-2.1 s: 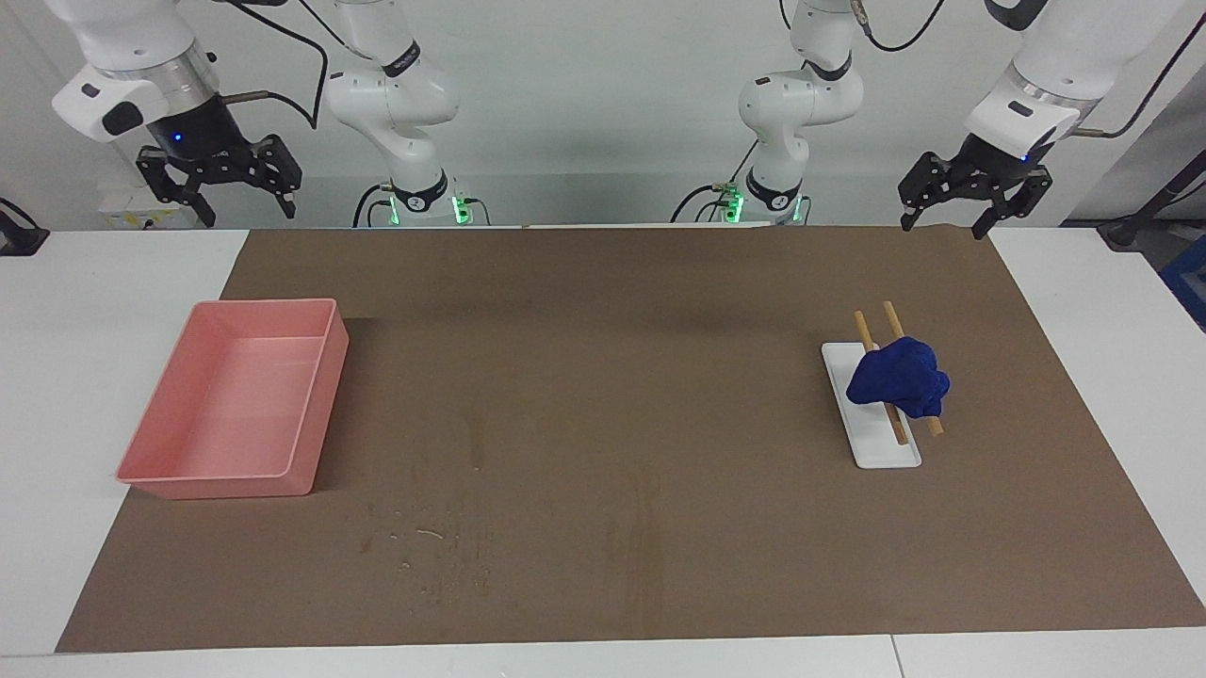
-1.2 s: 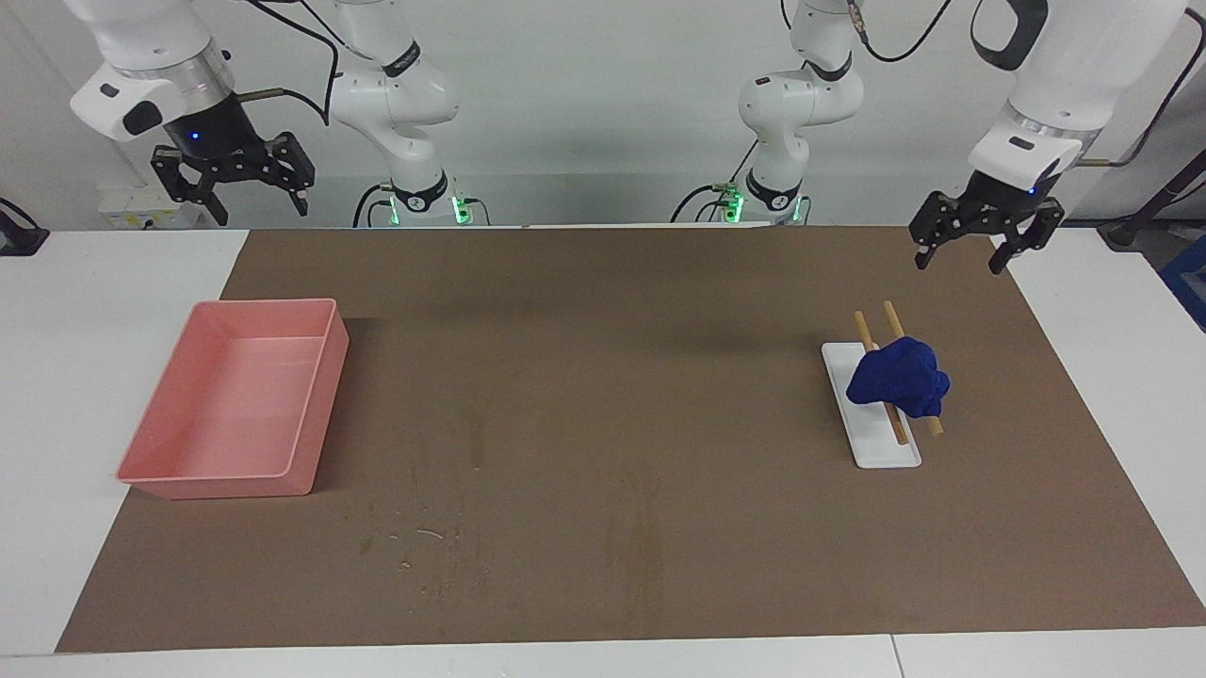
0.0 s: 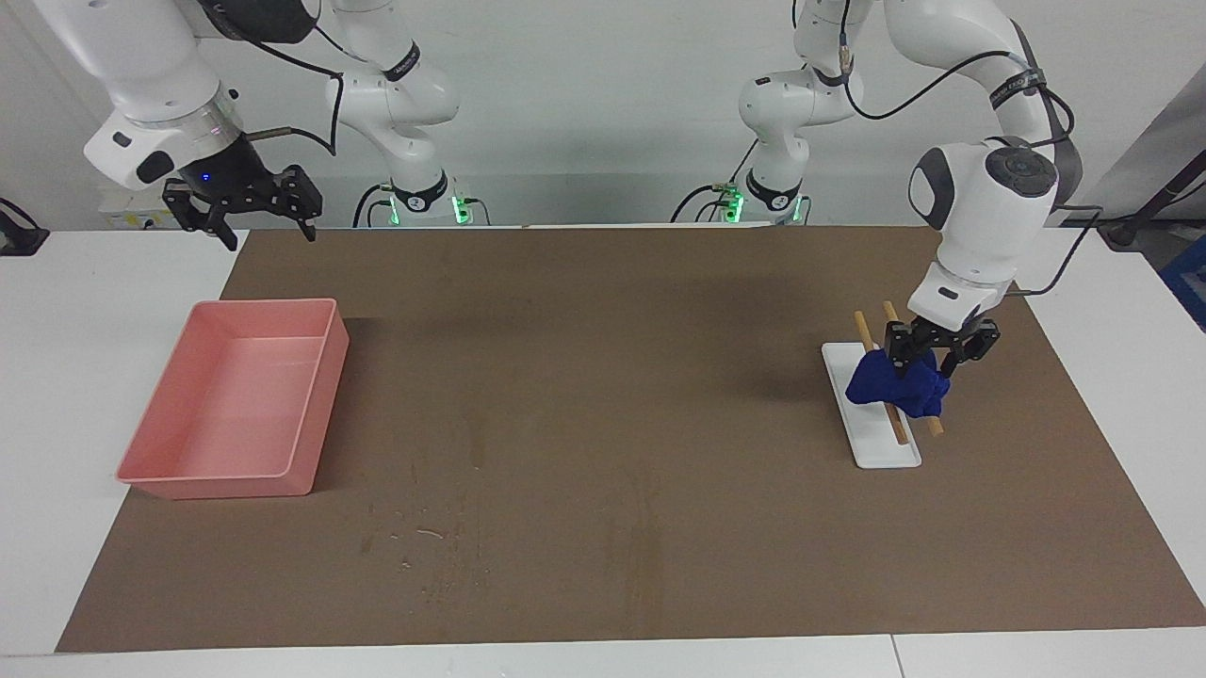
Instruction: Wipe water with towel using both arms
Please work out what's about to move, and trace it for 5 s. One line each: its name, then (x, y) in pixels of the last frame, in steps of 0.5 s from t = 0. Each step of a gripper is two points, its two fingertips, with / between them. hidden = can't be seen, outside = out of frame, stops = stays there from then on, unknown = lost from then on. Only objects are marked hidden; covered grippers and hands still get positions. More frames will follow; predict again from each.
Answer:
blue towel: (899, 379) (895, 377) (844, 359) (725, 328) (623, 318) (551, 299) (531, 289) (523, 287) (501, 290) (472, 333) (469, 393)
robot's left gripper: (902, 374)/(948, 373) (920, 370)/(928, 369) (870, 353)/(872, 350) (725, 308)/(725, 303) (621, 301)/(619, 296) (566, 277)/(563, 272) (530, 255)/(527, 250) (533, 257)/(530, 253) (533, 265)/(524, 249) (674, 330)/(664, 306) (770, 347)/(807, 328)
robot's right gripper: (237, 244)/(310, 235) (249, 239)/(320, 233) (278, 237)/(344, 235) (360, 225)/(404, 234) (478, 222)/(493, 245) (513, 253)/(518, 280) (520, 261)/(524, 286) (527, 275)/(530, 282) (505, 277)/(515, 278) (469, 320)/(482, 317) (468, 387)/(479, 384)

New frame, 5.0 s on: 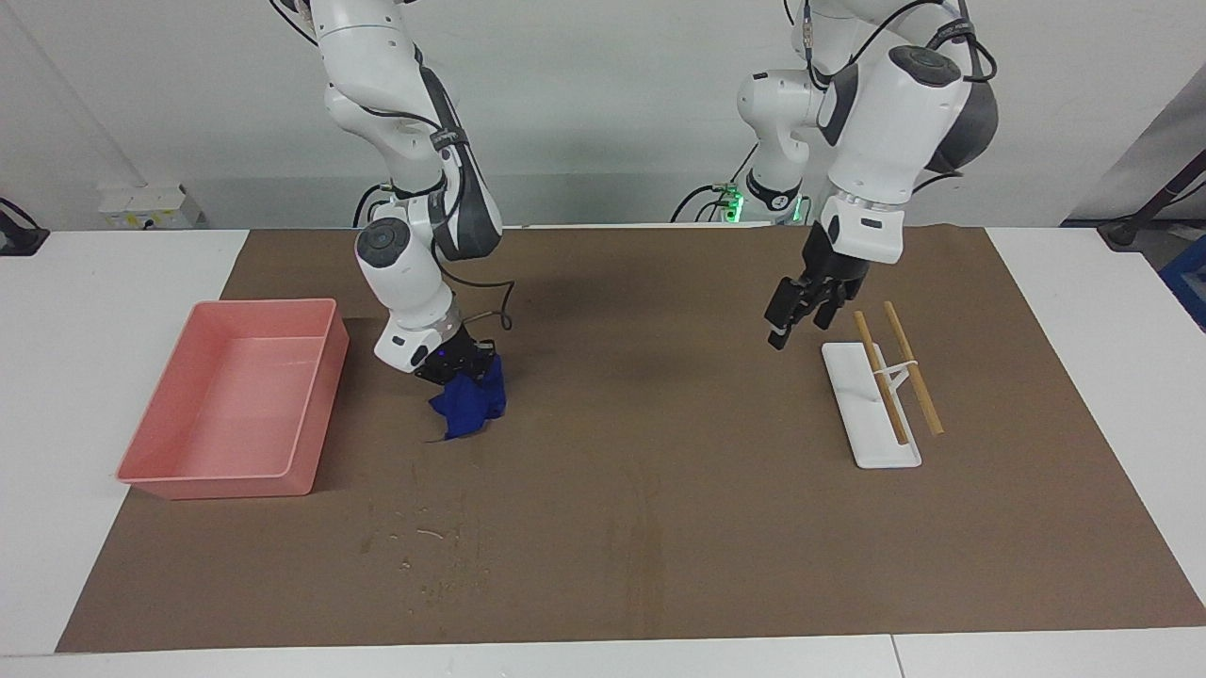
blue towel: (469, 397) (470, 425) (473, 460) (475, 482) (470, 495) (460, 508) (436, 519) (391, 471) (311, 363) (266, 349) (263, 351)
robot's left gripper: (779, 345)/(820, 327) (885, 285)/(950, 284) (911, 240)/(977, 239) (911, 250)/(976, 249) stops
robot's right gripper: (466, 389)/(478, 386) (467, 418)/(479, 415) (472, 455)/(484, 451) (473, 480)/(485, 476) (473, 482)/(485, 479) (460, 498)/(473, 495) (420, 524)/(433, 519) (391, 466)/(405, 461) (287, 336)/(303, 330) (258, 344)/(273, 338) (242, 341)/(256, 334)

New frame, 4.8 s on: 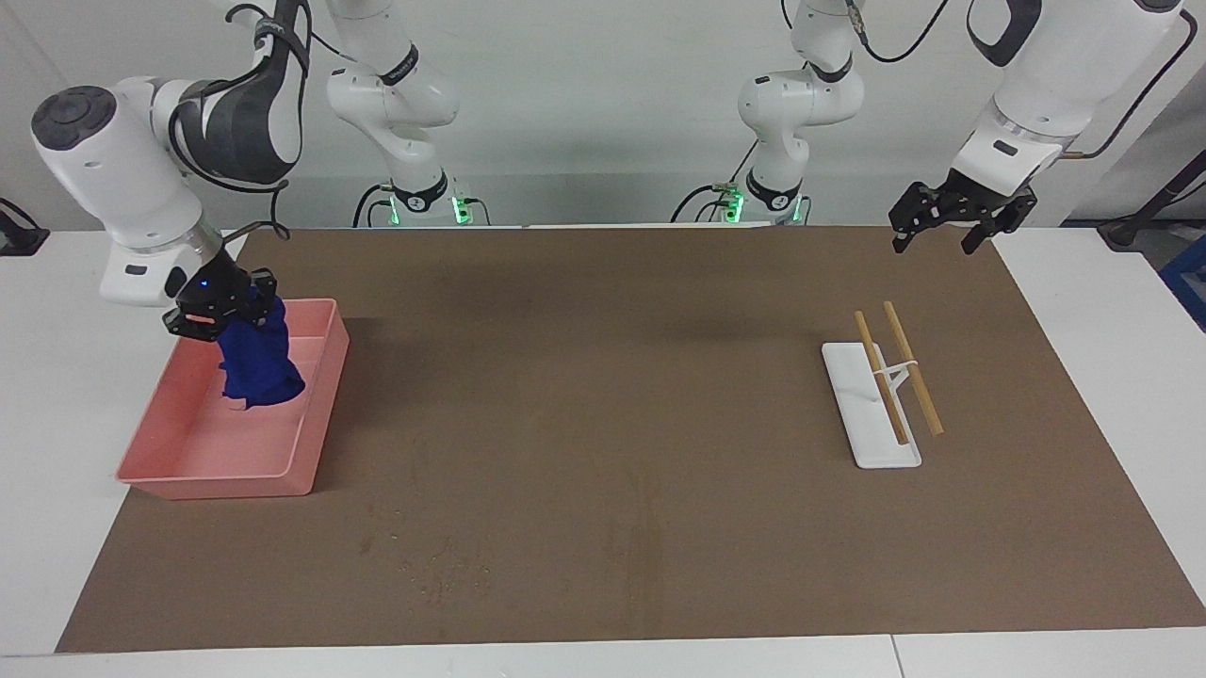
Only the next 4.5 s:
blue towel: (260, 354) (266, 349) (290, 392) stops
robot's right gripper: (245, 344)/(260, 336) (250, 338)/(262, 331) (231, 338)/(283, 309) (231, 292)/(295, 260) (305, 215)/(373, 197) (315, 218)/(385, 203) (318, 229)/(388, 216) (312, 234)/(381, 222) (283, 238)/(356, 230) (277, 238)/(350, 231)

